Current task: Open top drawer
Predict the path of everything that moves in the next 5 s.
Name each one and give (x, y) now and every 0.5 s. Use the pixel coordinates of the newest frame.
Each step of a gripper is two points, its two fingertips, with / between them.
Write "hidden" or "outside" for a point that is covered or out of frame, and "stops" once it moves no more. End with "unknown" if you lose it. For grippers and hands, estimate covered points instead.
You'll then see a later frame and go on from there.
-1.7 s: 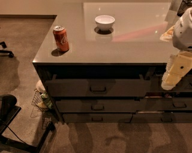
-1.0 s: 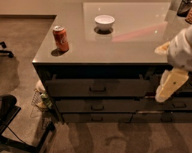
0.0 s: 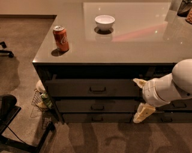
gray drawer with metal handle: (98, 84) (98, 84) (98, 84) (98, 84) (98, 84) (98, 84) (98, 84) (98, 84) (98, 86) (98, 91) (98, 92)
robot gripper: (134, 80)/(136, 121) (132, 80)/(134, 121) (130, 79)/(132, 118) (128, 78)/(131, 114) (124, 77)/(128, 111) (121, 77)/(126, 109) (119, 77)/(125, 106) (118, 78)/(123, 102) (121, 81)/(123, 98) (124, 87)/(126, 99) (125, 89)/(127, 100)

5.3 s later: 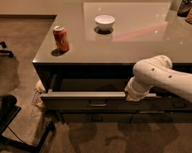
gray drawer with metal handle: (98, 92) (98, 96) (98, 99) (98, 101) (98, 102) (98, 102) (98, 102) (99, 102) (99, 108) (99, 110) (99, 111)
robot gripper: (125, 89)/(127, 100) (132, 98)/(134, 107) (140, 106)/(141, 115) (141, 107)/(142, 115) (128, 91)/(131, 101) (118, 93)/(119, 98) (113, 98)/(114, 100) (120, 105)/(121, 107) (123, 111)/(124, 114) (124, 112)/(125, 115) (124, 109)/(127, 118)

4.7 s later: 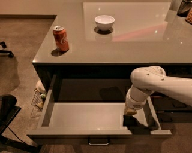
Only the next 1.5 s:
robot gripper: (124, 112)/(125, 115) (125, 108)/(127, 119) (125, 103)/(129, 123) (125, 101)/(131, 126)

